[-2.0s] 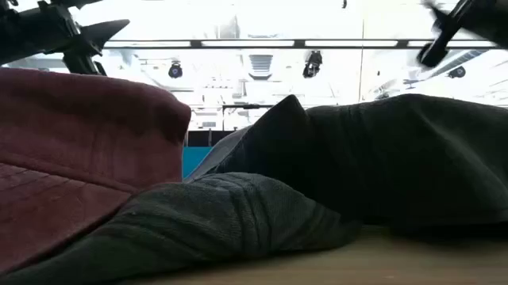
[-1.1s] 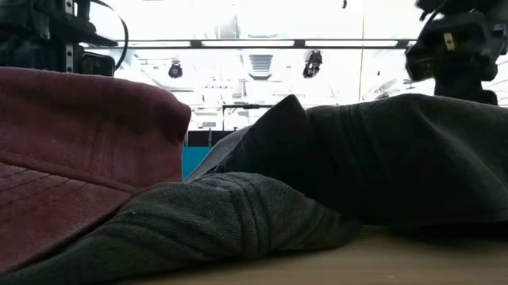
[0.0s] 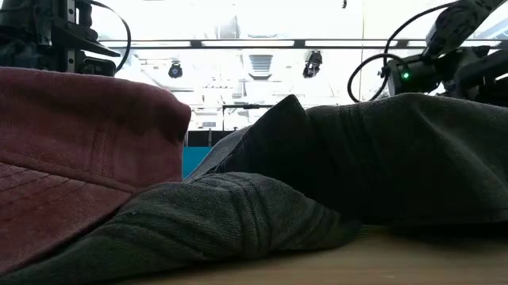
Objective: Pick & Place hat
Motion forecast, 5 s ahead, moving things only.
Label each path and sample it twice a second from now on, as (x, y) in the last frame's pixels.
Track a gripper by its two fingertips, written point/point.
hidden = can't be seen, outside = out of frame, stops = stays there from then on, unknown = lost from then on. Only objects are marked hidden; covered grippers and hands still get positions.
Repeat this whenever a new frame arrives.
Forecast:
maroon baseball cap: hidden hidden hidden hidden hidden (456, 36) (341, 12) (317, 36) (335, 63) (348, 67) (342, 67)
robot's left gripper: (115, 94)/(117, 59) (118, 96)/(120, 62) (117, 97)/(120, 63) (117, 97)/(120, 63) (136, 99)/(139, 68) (151, 60)/(150, 30) (169, 7)/outside outside outside outside (364, 36)/(374, 0)
robot's right gripper: outside outside outside outside outside outside outside outside (379, 21)/(379, 21) (418, 8)/(417, 8) outside

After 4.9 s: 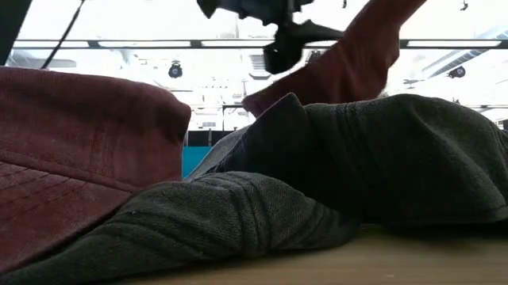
maroon baseball cap: (341, 67) (345, 67) (327, 51) (340, 57) (333, 49) (349, 46) (331, 44) (313, 41) (307, 48) (310, 48) (308, 43)
robot's left gripper: (347, 34)/outside (377, 69)/(391, 48) (333, 84)/(344, 83) (265, 22)/(273, 16) (250, 94)/(254, 88) (318, 41)/(327, 20) (358, 52)/(372, 30) (343, 79)/(356, 62) (311, 32)/(322, 4) (222, 35)/(225, 13) (207, 72)/(207, 53)

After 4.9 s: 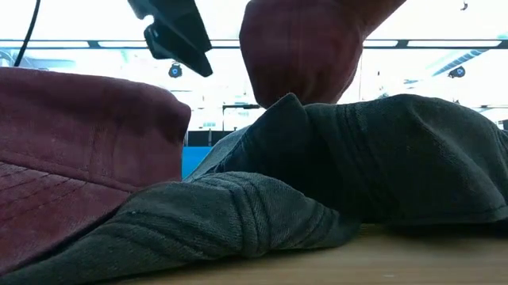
maroon baseball cap: (306, 46) (315, 30) (349, 2) (367, 0) hidden hidden hidden hidden hidden hidden hidden
robot's left gripper: (207, 73)/(206, 51) outside outside outside outside outside outside outside outside outside outside

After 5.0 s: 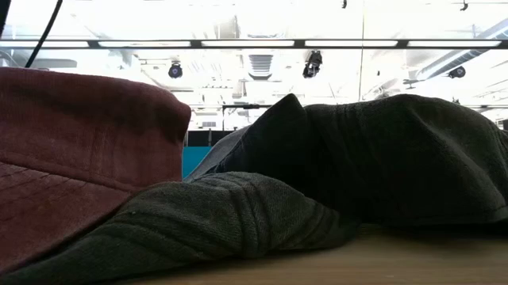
maroon baseball cap: hidden hidden hidden hidden (313, 93) (308, 99) (303, 105) (299, 103) (301, 113) (304, 118) (308, 116)
robot's left gripper: outside outside outside outside (318, 64)/(318, 63) (294, 68)/(294, 68) (302, 97)/(302, 97) (304, 78)/(304, 77) (319, 104)/(320, 101) (283, 107)/(288, 100) (249, 110)/(258, 102)
robot's right gripper: outside outside outside outside outside outside outside outside outside outside (445, 6)/(449, 27)

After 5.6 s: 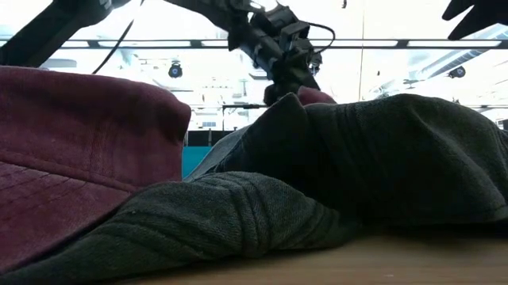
maroon baseball cap: (314, 114) (317, 118) (326, 119) hidden hidden hidden hidden hidden hidden hidden hidden
robot's left gripper: (316, 97)/(319, 88) (331, 81)/(331, 81) (344, 91)/(344, 91) (335, 114)/(336, 114) (310, 80)/(316, 83) (275, 126)/(280, 129) (297, 146)/(301, 149) (284, 99)/(289, 102) (300, 38)/(309, 21) (153, 64)/(158, 41) (98, 66)/(77, 48)
robot's right gripper: (445, 20)/(450, 39) (446, 28)/(454, 47) (445, 29)/(455, 48) (444, 31)/(454, 50) (445, 32)/(454, 50) (446, 39)/(454, 56) (446, 40)/(454, 57) (466, 45)/(472, 62) (496, 8)/(485, 42) outside (416, 10)/(418, 73)

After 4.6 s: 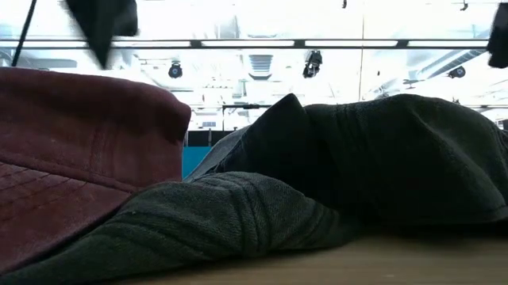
maroon baseball cap: (79, 152) (79, 152) (79, 152) (78, 149) (76, 146) (74, 128) (182, 94) (312, 77) (298, 109) (311, 111) (324, 93)
robot's left gripper: (105, 71)/(98, 53) (100, 71)/(80, 48) (119, 109)/(100, 85) (96, 127)/(76, 98) (73, 110)/(52, 70) (50, 61)/(46, 52) outside (318, 15)/(319, 12) (293, 67)/(293, 64) (333, 90)/(333, 87) (342, 80)/(341, 79)
robot's right gripper: outside/(497, 62) (411, 12)/(414, 75) outside/(407, 63) outside/(409, 65) (404, 7)/(412, 74) outside/(407, 28) outside outside outside outside outside

